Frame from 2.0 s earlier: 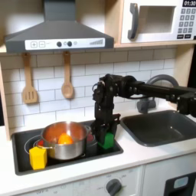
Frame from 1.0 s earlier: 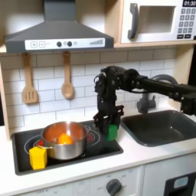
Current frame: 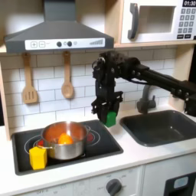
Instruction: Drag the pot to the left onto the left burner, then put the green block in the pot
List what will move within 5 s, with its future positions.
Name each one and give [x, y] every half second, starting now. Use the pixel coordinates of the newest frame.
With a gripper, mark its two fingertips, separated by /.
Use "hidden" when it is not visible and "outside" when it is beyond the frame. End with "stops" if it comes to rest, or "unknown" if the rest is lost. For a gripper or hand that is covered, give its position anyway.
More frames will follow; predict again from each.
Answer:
green block: [108, 119] [104, 116] [96, 117] [88, 117] [81, 118] [74, 121] [68, 125] [68, 131] [67, 134] [66, 134] [64, 134]
gripper: [102, 120]/[108, 116] [98, 117]/[104, 114] [89, 118]/[96, 114] [80, 118]/[87, 115] [74, 118]/[80, 115] [67, 121]/[73, 118] [60, 124]/[66, 120] [61, 133]/[67, 129] [60, 135]/[66, 131] [58, 135]/[65, 131] [56, 135]/[63, 131]

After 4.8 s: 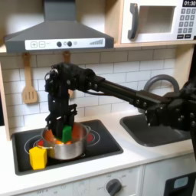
green block: [65, 134] [63, 134] [63, 134] [63, 134] [63, 134] [64, 134] [65, 132] [72, 128] [77, 130] [77, 132] [77, 135]
gripper: [57, 135]/[63, 131] [54, 135]/[61, 131] [54, 136]/[61, 132] [53, 143]/[66, 135] [53, 143]/[66, 135] [57, 142]/[64, 137] [59, 138]/[65, 134] [67, 133]/[73, 129] [71, 136]/[78, 131] [68, 138]/[80, 130] [68, 136]/[80, 128]

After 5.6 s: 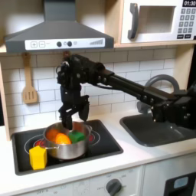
gripper: [67, 127]/[79, 119] [70, 125]/[82, 117] [79, 124]/[91, 116] [87, 123]/[99, 116] [101, 123]/[113, 116] [103, 127]/[115, 120] [104, 132]/[117, 126] [105, 132]/[117, 126] [106, 128]/[119, 122] [109, 121]/[122, 115] [110, 114]/[123, 108]

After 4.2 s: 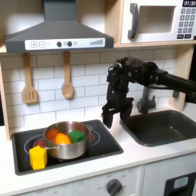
gripper: [107, 125]/[120, 120] [110, 118]/[123, 112] [109, 111]/[122, 105] [105, 104]/[119, 96] [102, 97]/[117, 89] [98, 93]/[113, 84] [100, 98]/[114, 88] [101, 108]/[115, 98] [110, 114]/[123, 105] [111, 124]/[124, 115] [111, 128]/[124, 120]

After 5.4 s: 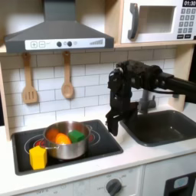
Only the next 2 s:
gripper: [113, 133]/[126, 126] [115, 139]/[128, 132] [115, 143]/[128, 136] [115, 145]/[128, 138] [116, 145]/[130, 138]

